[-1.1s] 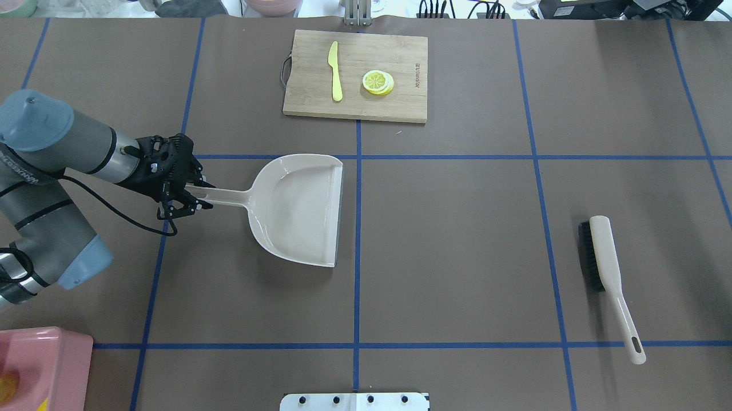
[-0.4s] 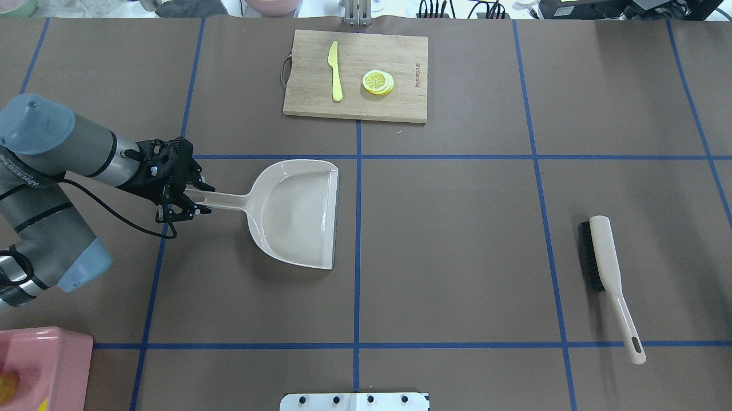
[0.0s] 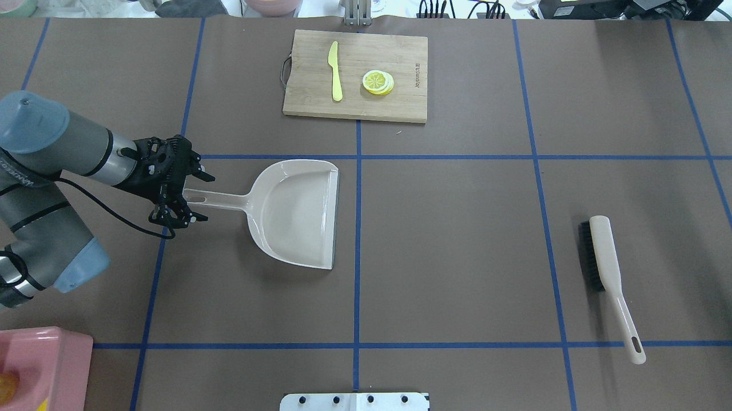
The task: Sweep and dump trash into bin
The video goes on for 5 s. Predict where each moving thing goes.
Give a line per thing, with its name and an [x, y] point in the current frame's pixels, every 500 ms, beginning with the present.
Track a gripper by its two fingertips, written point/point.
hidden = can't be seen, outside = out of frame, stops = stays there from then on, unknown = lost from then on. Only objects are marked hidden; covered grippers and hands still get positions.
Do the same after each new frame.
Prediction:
robot's left gripper: [212, 186]/[206, 217] [191, 173]/[183, 218] [100, 119]/[105, 163] outside outside outside outside outside outside stops

